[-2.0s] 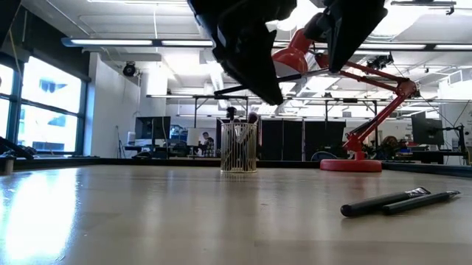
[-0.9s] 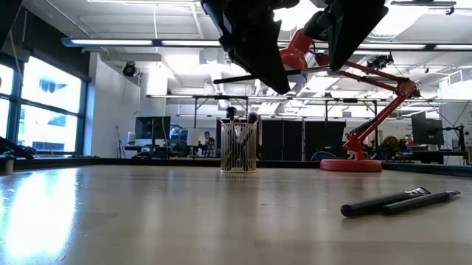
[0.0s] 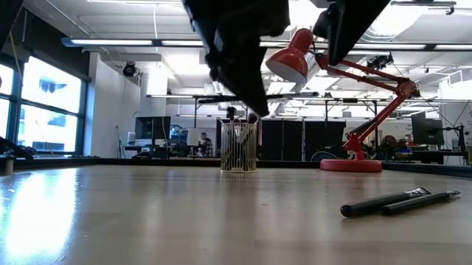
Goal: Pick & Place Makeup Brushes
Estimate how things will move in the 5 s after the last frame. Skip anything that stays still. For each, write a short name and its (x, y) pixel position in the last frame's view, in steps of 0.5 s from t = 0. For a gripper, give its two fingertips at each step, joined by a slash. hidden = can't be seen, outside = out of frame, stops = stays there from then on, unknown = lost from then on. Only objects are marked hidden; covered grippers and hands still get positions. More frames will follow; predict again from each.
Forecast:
slim black makeup brush: (258, 98) (218, 108) (253, 15) (259, 9) (264, 7) (266, 16) (262, 32) (248, 48) (240, 77) (241, 119) (239, 138)
robot's left gripper: (266, 114)/(266, 114) (244, 123)/(244, 123) (278, 17)/(278, 16) (284, 9)/(284, 8) (284, 12)/(285, 11) (284, 20)/(285, 13) (271, 45)/(273, 37) (212, 62)/(212, 57) (169, 85)/(169, 83) (171, 88)/(172, 87) (172, 88)/(172, 86)
robot's right gripper: (338, 58)/(332, 65) (368, 52)/(366, 61) outside/(306, 18) outside outside/(278, 3) outside (279, 15)/(279, 15) (269, 18)/(269, 18) (241, 40)/(241, 40) (234, 93)/(234, 93) (232, 102)/(235, 104)

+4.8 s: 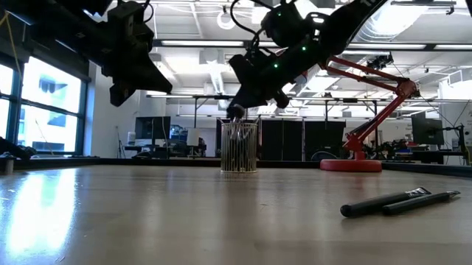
small-tipped black makeup brush: (420, 202) (420, 202) (420, 202) (420, 202) (420, 202) (420, 202) (420, 202) (420, 202) (420, 202) (412, 201) (386, 181)
robot's left gripper: (172, 88)/(172, 87) (171, 87)/(172, 86) (172, 74)/(172, 74) (190, 59)/(190, 59) (250, 27)/(250, 27) (268, 36)/(268, 36) (265, 38)/(265, 38) (265, 38)/(265, 38) (267, 37)/(267, 37) stops
robot's right gripper: (231, 107)/(232, 108) (237, 81)/(244, 86) (272, 57)/(277, 64) (334, 43)/(335, 44) (409, 23)/(409, 23) outside outside outside/(458, 181) outside/(450, 182) outside/(453, 207) outside

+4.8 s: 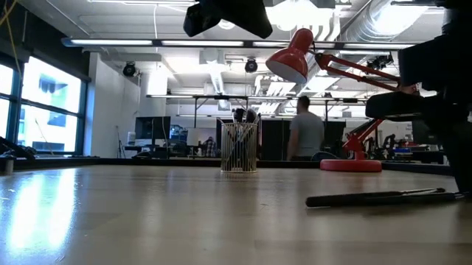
small-tipped black makeup brush: (400, 199) (366, 155) (332, 111) (310, 77) (339, 82) (368, 81) (327, 68) (307, 64) (299, 67) (291, 76) (283, 85)
thick black and silver angled brush: (375, 197) (379, 198) (383, 199) stops
robot's left gripper: (268, 35)/(268, 35) (267, 45)/(276, 34) (272, 50)/(280, 40) (251, 65)/(251, 64) (217, 76)/(216, 78) (260, 51)/(258, 54) (282, 56)/(278, 69) (287, 67)/(284, 80) (286, 72)/(284, 83) (287, 79)/(287, 80) (276, 101)/(276, 101)
robot's right gripper: outside (440, 108)/(440, 108) (366, 76)/(366, 76) (359, 80)/(359, 80) (392, 81)/(392, 81) (432, 79)/(432, 79) (381, 66)/(381, 66) (345, 56)/(345, 56) (343, 60)/(343, 60) (339, 62)/(339, 62) (335, 56)/(335, 56)

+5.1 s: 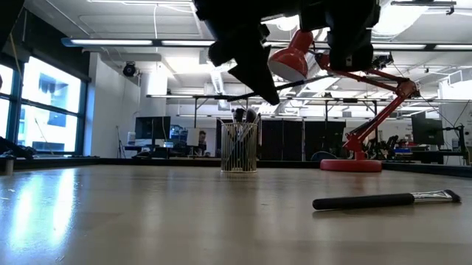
small-tipped black makeup brush: (281, 87) (291, 98) (264, 87) (208, 61) (209, 73) (231, 89) (240, 109) (240, 123) (241, 135) (242, 141) (242, 142)
robot's left gripper: (276, 103)/(276, 103) (278, 111)/(279, 111) (315, 103)/(316, 102) (209, 70)/(210, 70) (218, 67)/(218, 66) (243, 86)/(243, 86) (246, 103)/(246, 101) (246, 107)/(246, 107) (248, 87)/(248, 87) (251, 101)/(251, 100) (248, 80)/(248, 79)
robot's right gripper: (336, 58)/(337, 58) (400, 81)/(400, 81) (422, 78)/(422, 78) (373, 84)/(373, 84) (313, 79)/(313, 79) (303, 99)/(303, 99) stops

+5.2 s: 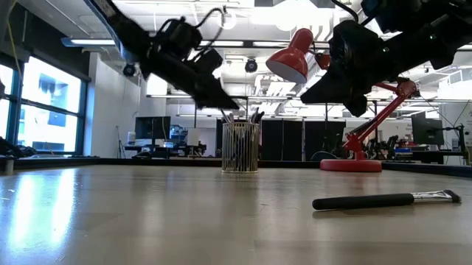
thick black and silver angled brush: (386, 200) (386, 200) (386, 200) (386, 200) (386, 200) (386, 200) (386, 200) (386, 200) (385, 200) (355, 172) (319, 138)
robot's left gripper: (243, 103)/(243, 102) (246, 77)/(247, 77) (247, 63)/(249, 61) (208, 89)/(208, 89) (153, 102)/(153, 102) (147, 98)/(147, 98) (191, 71)/(191, 71) (191, 71)/(191, 71) (197, 72)/(197, 72) (217, 69)/(219, 61) (239, 91)/(241, 79)
robot's right gripper: (301, 100)/(301, 100) (301, 99)/(301, 99) (321, 115)/(321, 115) (318, 78)/(318, 78) (363, 89)/(363, 89) (447, 150)/(434, 149) outside/(456, 202) outside/(440, 201) outside/(456, 205) (446, 169)/(446, 169) (367, 121)/(367, 121)

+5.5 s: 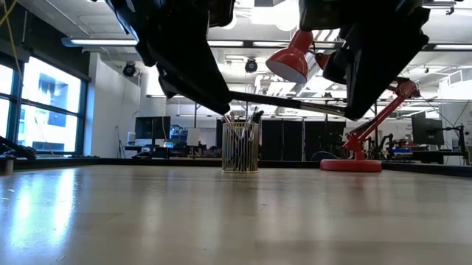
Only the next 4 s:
thick black and silver angled brush: (282, 103) (281, 105) (280, 106) (270, 102) (249, 89) (254, 43) (271, 13) (277, 1) hidden
robot's left gripper: (227, 111)/(229, 103) (229, 114)/(229, 110) (225, 132)/(225, 131) (212, 144)/(212, 144) (194, 175)/(194, 175) (261, 39)/(261, 38) (284, 1)/(284, 0) (284, 1)/(284, 0) (289, 11)/outside
robot's right gripper: (354, 116)/(354, 116) (352, 115)/(352, 115) (351, 113)/(351, 113) (355, 108)/(348, 117) (419, 99)/(411, 109) (311, 0)/(314, 26) outside outside outside

